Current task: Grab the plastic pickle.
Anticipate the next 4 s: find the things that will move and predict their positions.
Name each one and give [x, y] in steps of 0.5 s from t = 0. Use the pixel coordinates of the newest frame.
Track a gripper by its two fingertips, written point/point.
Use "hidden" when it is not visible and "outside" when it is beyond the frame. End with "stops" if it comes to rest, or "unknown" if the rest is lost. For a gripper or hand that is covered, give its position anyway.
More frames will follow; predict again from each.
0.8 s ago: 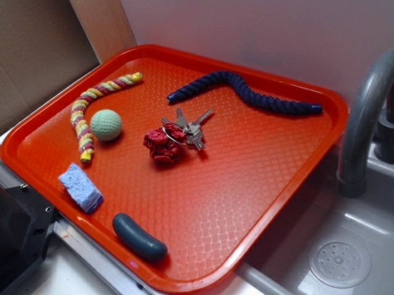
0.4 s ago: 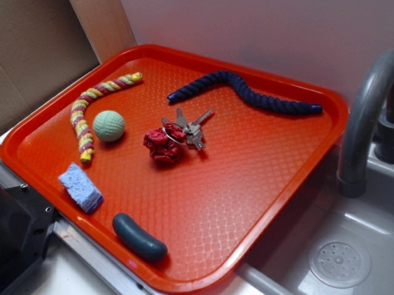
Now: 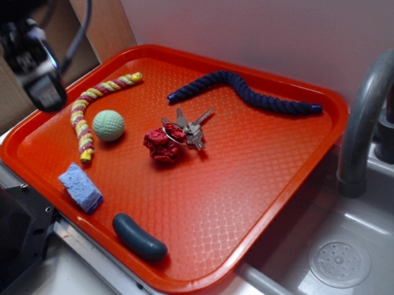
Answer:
dark green plastic pickle: [139, 238] [139, 238] [139, 238] [139, 238] [139, 238] [145, 231] [155, 223] [156, 214] [152, 201]
robot's right gripper: [62, 64]/[72, 87] [143, 139]/[123, 175] [155, 177]/[119, 218] [155, 178]/[118, 219] [169, 206]/[127, 248] [181, 211]/[140, 250] [166, 196]/[142, 233] [160, 200]/[148, 224] [152, 192]/[139, 215]

